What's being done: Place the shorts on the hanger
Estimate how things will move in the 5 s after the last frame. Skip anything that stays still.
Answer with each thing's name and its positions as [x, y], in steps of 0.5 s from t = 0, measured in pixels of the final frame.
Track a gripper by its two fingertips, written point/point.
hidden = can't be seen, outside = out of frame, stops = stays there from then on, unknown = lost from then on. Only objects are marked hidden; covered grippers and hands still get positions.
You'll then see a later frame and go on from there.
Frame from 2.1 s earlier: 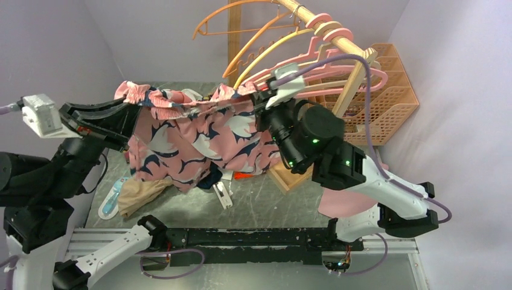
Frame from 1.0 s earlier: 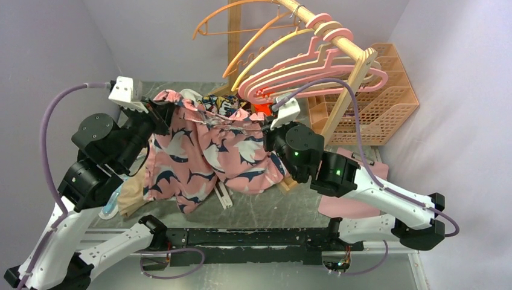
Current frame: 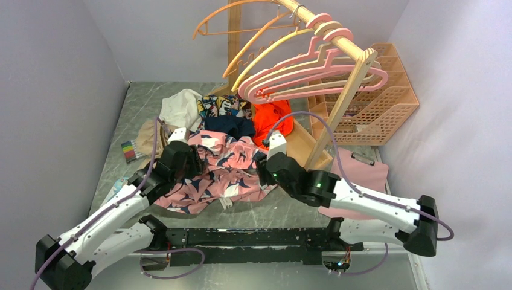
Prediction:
robot's left gripper: [193, 165]/[203, 163] [190, 151]/[213, 151] [188, 155]/[209, 157] stops
robot's right gripper: [257, 168]/[270, 162] [245, 128]/[263, 120] [245, 93]/[263, 95] [256, 83]/[270, 87] [261, 82]/[273, 86] [260, 83]/[265, 84] [260, 84]/[268, 87] [267, 75]/[279, 82] [268, 73]/[275, 78] [269, 76]/[273, 79] [270, 81]/[273, 83]

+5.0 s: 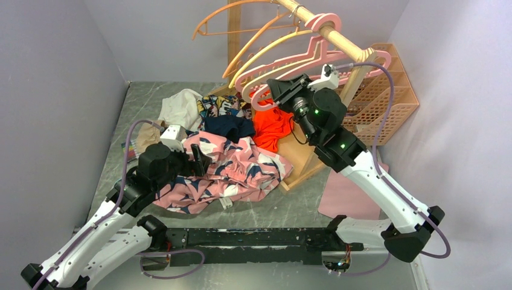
pink plastic hanger: [322, 68] [324, 69] [330, 69] [339, 64] [350, 63] [351, 68] [350, 74] [349, 78] [344, 83] [340, 88] [328, 92]
robot's right gripper: [269, 81]/[273, 83] [272, 83]/[276, 84] [281, 81]/[284, 83] [287, 76]/[290, 79] [296, 74]/[297, 77] [298, 79]/[299, 81] [297, 84]/[299, 87] [298, 87]/[299, 90] [295, 94]/[296, 97] [291, 104]/[292, 106] [287, 122]/[289, 123]

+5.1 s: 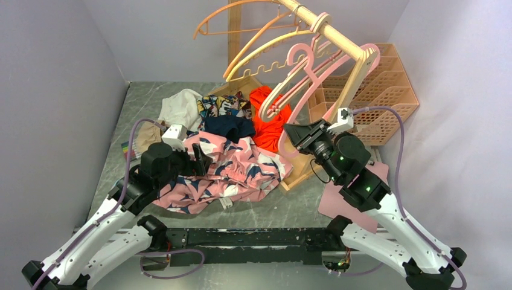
pink plastic hanger: [325, 93] [315, 98] [305, 100] [296, 103] [296, 104] [298, 103] [297, 103] [284, 108] [265, 133] [244, 166] [232, 190]
robot's left gripper: [190, 156]/[211, 158] [186, 142]/[207, 145] [180, 114]/[200, 122] [201, 90]/[216, 105] [228, 76]/[241, 91] [254, 72]/[266, 87] [262, 82]/[266, 86] [250, 88]/[250, 88] [206, 112]/[206, 113] [191, 147]/[192, 148] [212, 174]/[212, 175]
robot's right gripper: [285, 124]/[288, 125] [281, 135]/[283, 135] [272, 148]/[274, 146] [267, 155]/[269, 154] [269, 149]/[271, 148] [267, 148]/[269, 147] [265, 147]/[268, 146] [261, 152]/[273, 142] [268, 169]/[275, 147] [274, 159]/[279, 131] [251, 157]/[255, 135]

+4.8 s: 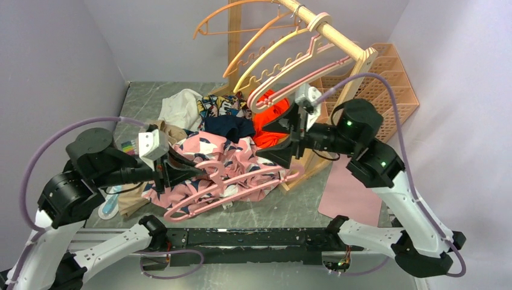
pink plastic hanger: [230, 187] [237, 194] [239, 193] [245, 195] [258, 192] [273, 185] [282, 180] [280, 180] [277, 182] [271, 178] [266, 175]
robot's left gripper: [204, 169]/[204, 170] [217, 173]/[217, 174] [223, 170]/[223, 171] [222, 170]/[222, 171] [187, 149]/[205, 166] [182, 178]/[203, 173] [182, 183]/[205, 179] [182, 175]/[199, 172] [189, 161]/[199, 160] [196, 151]/[197, 151] [200, 151]/[201, 151]
robot's right gripper: [256, 151]/[262, 128] [242, 176]/[245, 155] [229, 194]/[231, 183] [229, 189]/[229, 188] [248, 174]/[248, 173] [264, 171]/[265, 171] [276, 167]/[277, 166] [275, 168]/[275, 167] [271, 169]/[271, 169] [266, 177]/[266, 176] [253, 165]/[254, 165]

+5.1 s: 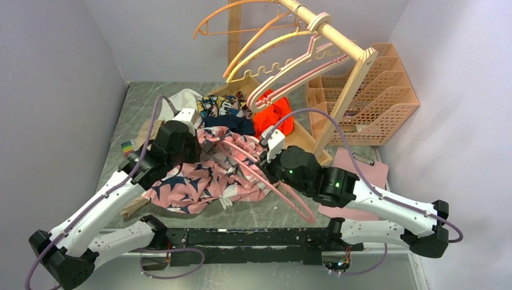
pink patterned shorts: [211, 171] [206, 169] [201, 166] [189, 158] [193, 145] [203, 150] [207, 152] [204, 151] [200, 153] [198, 154] [205, 172]
pink plastic hanger: [264, 174] [251, 170] [238, 167] [222, 157] [222, 151] [231, 154] [236, 154] [238, 153] [239, 154] [241, 155] [247, 167]
robot's left gripper: [200, 149]/[201, 149] [205, 145]/[206, 145] [214, 144]/[214, 144] [206, 129]/[217, 134] [167, 123]/[185, 136] [154, 126]/[180, 133] [178, 125]/[180, 126] [143, 97]/[144, 97] [161, 86]/[190, 103] [87, 105]/[122, 128] [208, 116]/[218, 149]
robot's right gripper: [257, 161]/[258, 160] [247, 170]/[248, 170] [223, 155]/[223, 155] [207, 150]/[208, 149] [226, 142]/[226, 141] [241, 149]/[241, 148] [244, 153]/[244, 152] [249, 152]/[249, 152] [241, 159]/[242, 158] [250, 151]/[250, 150] [246, 166]/[246, 165]

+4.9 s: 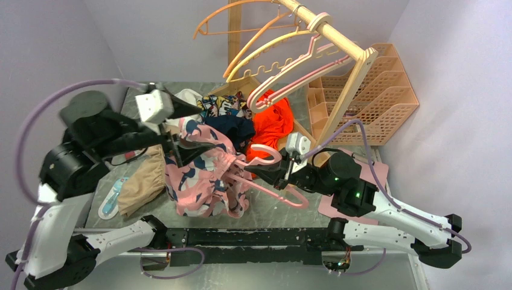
pink patterned shorts: [205, 171] [210, 181] [212, 184] [210, 188] [207, 184] [207, 187] [209, 189] [207, 190] [205, 192] [207, 191] [209, 190]
pink plastic hanger: [246, 166] [251, 176] [251, 179] [247, 179] [244, 176] [245, 177] [244, 180] [244, 180] [244, 180] [245, 178] [246, 177]
robot's left gripper: [203, 111]/[214, 145] [209, 137]/[214, 170] [219, 160]/[221, 187] [226, 175]/[226, 181] [235, 172]/[234, 186] [234, 175]/[233, 189] [234, 178]/[233, 191] [229, 166]/[230, 179] [227, 160]/[228, 192] [224, 175]/[224, 193] [231, 179]/[231, 190]
robot's right gripper: [245, 164]/[246, 163] [250, 173]/[251, 172] [249, 177]/[249, 176] [243, 180]/[243, 179] [239, 175]/[239, 174] stops

